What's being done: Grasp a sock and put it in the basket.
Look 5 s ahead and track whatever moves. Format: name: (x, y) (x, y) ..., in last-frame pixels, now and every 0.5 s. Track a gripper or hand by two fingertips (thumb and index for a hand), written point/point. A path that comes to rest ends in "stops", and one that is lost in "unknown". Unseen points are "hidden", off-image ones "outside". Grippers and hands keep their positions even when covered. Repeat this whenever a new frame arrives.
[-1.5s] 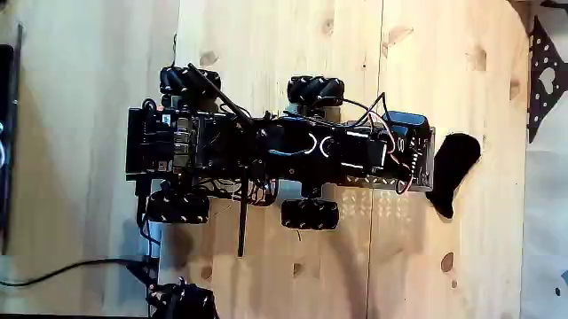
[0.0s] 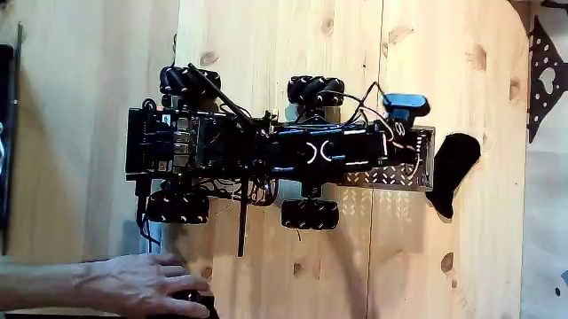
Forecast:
black sock: (453, 171) (453, 171) (453, 171) (453, 171) (453, 171) (453, 171) (453, 171) (455, 166) (506, 131) (549, 102) (544, 102)
gripper: (428, 153)/(428, 153) (478, 150)/(478, 150) (483, 134)/(485, 125) (486, 151)/(488, 136) (504, 171)/(505, 154) (478, 184)/(481, 162) (454, 195)/(456, 173) (450, 188)/(450, 188) (506, 159)/(506, 158) (553, 128)/(553, 127) (552, 118)/(552, 118)

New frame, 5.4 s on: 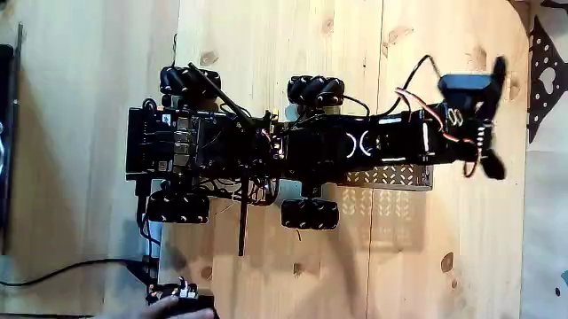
black sock: (492, 119) (459, 121) (451, 139) (439, 162) (421, 167) (415, 170) (413, 172) (398, 173) (393, 176) stops
human hand: (170, 317)/(212, 314) (149, 317)/(169, 309) outside outside outside outside outside outside outside (159, 317)/(193, 307) (165, 317)/(208, 308)
gripper: (503, 146)/(504, 145) (460, 148)/(460, 148) (455, 162)/(455, 162) (445, 184)/(445, 184) (424, 188)/(424, 185) (418, 193)/(418, 171) (437, 189)/(437, 189) (426, 192)/(426, 192) (407, 182)/(407, 182) (453, 166)/(453, 166) (460, 152)/(460, 152)

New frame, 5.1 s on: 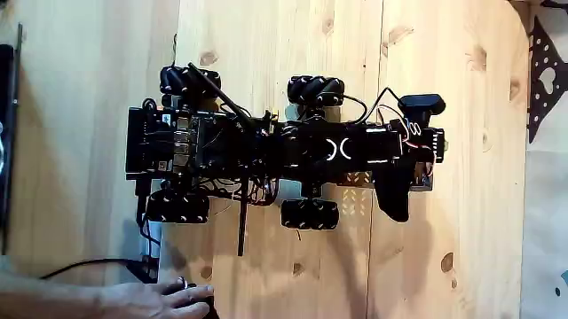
gripper: (455, 153)/(455, 153) (413, 163)/(413, 163) stops

